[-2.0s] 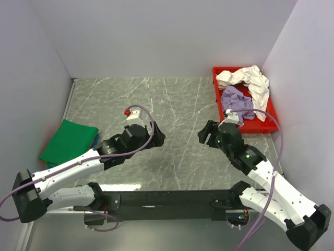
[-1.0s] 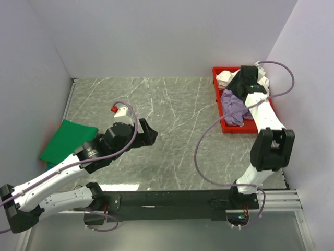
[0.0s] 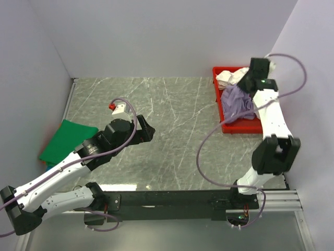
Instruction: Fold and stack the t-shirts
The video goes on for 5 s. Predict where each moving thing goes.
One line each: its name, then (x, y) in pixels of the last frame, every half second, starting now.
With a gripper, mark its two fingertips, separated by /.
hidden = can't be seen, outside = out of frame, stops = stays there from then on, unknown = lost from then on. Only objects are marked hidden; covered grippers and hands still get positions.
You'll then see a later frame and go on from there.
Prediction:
purple t-shirt: (237, 102) (225, 89) (196, 116) (184, 139) (184, 139) (184, 139) (184, 139) (184, 139) (179, 135) (171, 124) (171, 124)
robot's left gripper: (137, 132)/(154, 129) (136, 130)/(152, 125) (136, 133)/(152, 127) (139, 149)/(152, 144) (155, 159)/(167, 157) (165, 157)/(168, 156) (167, 157)/(167, 157) (165, 154)/(165, 154) (142, 132)/(142, 132) (111, 104)/(111, 104) (111, 109)/(111, 109)
robot's right gripper: (241, 86)/(241, 86) (247, 32)/(247, 32) (214, 48)/(214, 48) (199, 117)/(206, 120) (190, 156)/(197, 157) (192, 163)/(197, 164) (193, 162)/(198, 164) (193, 165)/(195, 165) (198, 141)/(198, 141) (220, 123)/(220, 123) (224, 116)/(224, 116)

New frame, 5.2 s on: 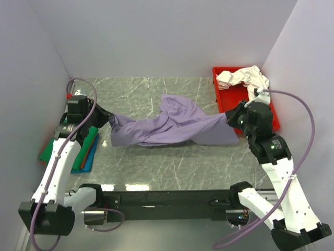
purple t-shirt: (173, 125) (175, 134) (175, 134) (174, 133) (171, 133) (168, 132) (168, 132) (168, 132) (167, 132) stops
robot's left gripper: (113, 115)/(113, 115) (114, 122)/(122, 114) (109, 158)/(117, 151) (114, 147)/(114, 147) (113, 109)/(113, 109) (113, 108)/(119, 101) (102, 139)/(106, 134) (102, 145)/(106, 139) (100, 142)/(100, 142) (95, 146)/(95, 146) (96, 146)/(96, 146)
robot's right gripper: (226, 111)/(226, 111) (214, 106)/(214, 106) (211, 132)/(215, 133) (209, 140)/(214, 142) (208, 139)/(213, 141) (207, 136)/(212, 138) (207, 136)/(212, 138) (207, 137)/(212, 138) (206, 139)/(213, 142) (210, 147)/(217, 152) (217, 153)/(222, 158)

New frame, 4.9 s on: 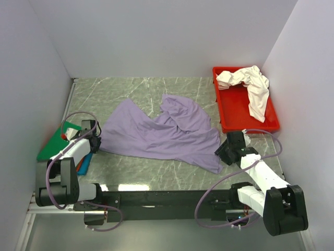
purple t-shirt: (165, 133) (165, 133) (165, 124) (161, 114) (159, 124) (159, 83) (163, 74) (163, 102) (159, 113) stops
robot's left gripper: (96, 146)/(96, 146) (97, 144)/(97, 144) (89, 112)/(89, 112) (68, 82)/(68, 82) (60, 68)/(60, 68) (77, 32)/(77, 32) (75, 44)/(75, 44) (97, 123)/(97, 123) (95, 136)/(95, 136) stops
robot's right gripper: (216, 153)/(222, 159) (216, 153)/(216, 153) (224, 122)/(224, 122) (245, 96)/(245, 96) (253, 78)/(253, 78) (230, 29)/(230, 29) (230, 42)/(230, 42) (215, 113)/(215, 113) (217, 135)/(218, 136) (222, 138)/(226, 142) (219, 148)/(222, 152)

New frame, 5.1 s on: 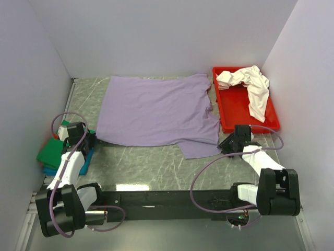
purple t-shirt: (159, 114) (159, 114) (159, 115) (158, 116) (159, 115) (159, 111) (158, 108) stops
robot's left gripper: (95, 137)/(95, 137) (95, 137)/(95, 137) (95, 138)/(95, 138) (91, 142)/(91, 142) (96, 139)/(96, 139) (99, 125)/(99, 125) (97, 119)/(97, 119) (98, 115)/(98, 115) (96, 123)/(103, 112) (92, 131)/(98, 117) (86, 138)/(90, 124)
robot's right gripper: (218, 147)/(222, 151) (219, 151)/(219, 151) (221, 147)/(221, 147) (223, 152)/(223, 152) (223, 143)/(223, 143) (217, 111)/(217, 111) (215, 100)/(215, 100) (214, 98)/(214, 98) (211, 99)/(212, 100) (207, 99)/(211, 102) (204, 104)/(207, 107)

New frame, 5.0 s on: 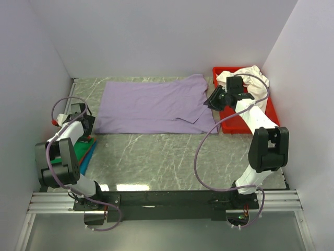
robot's left gripper: (86, 138)/(91, 124) (90, 125)/(95, 111) (98, 118)/(103, 109) (99, 119)/(101, 113) (99, 118)/(101, 115) (102, 117)/(102, 117) (99, 117)/(101, 115) (102, 117)/(104, 114) (103, 118)/(103, 118) (102, 117)/(102, 117) (101, 114)/(101, 114)
robot's right gripper: (204, 104)/(208, 106) (196, 110)/(200, 112) (189, 115)/(193, 117) (188, 116)/(191, 117) (188, 116)/(191, 117) stops

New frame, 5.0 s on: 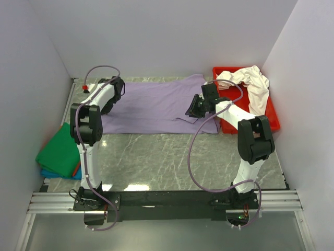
robot's left gripper: (101, 114)/(101, 114) (99, 116)/(100, 115) (95, 119)/(104, 107) (104, 127)/(113, 113) (109, 123)/(118, 109) (113, 124)/(123, 111) (114, 126)/(124, 113) (114, 128)/(124, 115) (115, 127)/(124, 114) (109, 132)/(117, 119) (103, 136)/(110, 123)
robot's right gripper: (186, 114)/(189, 115) (187, 115)/(189, 116) (189, 116)/(195, 119) (191, 120)/(197, 122) (191, 120)/(191, 120) (183, 109)/(183, 109) (174, 104)/(176, 104) (173, 100)/(181, 102) (197, 118)/(204, 121) (204, 122)/(210, 125) (209, 121)/(215, 124)

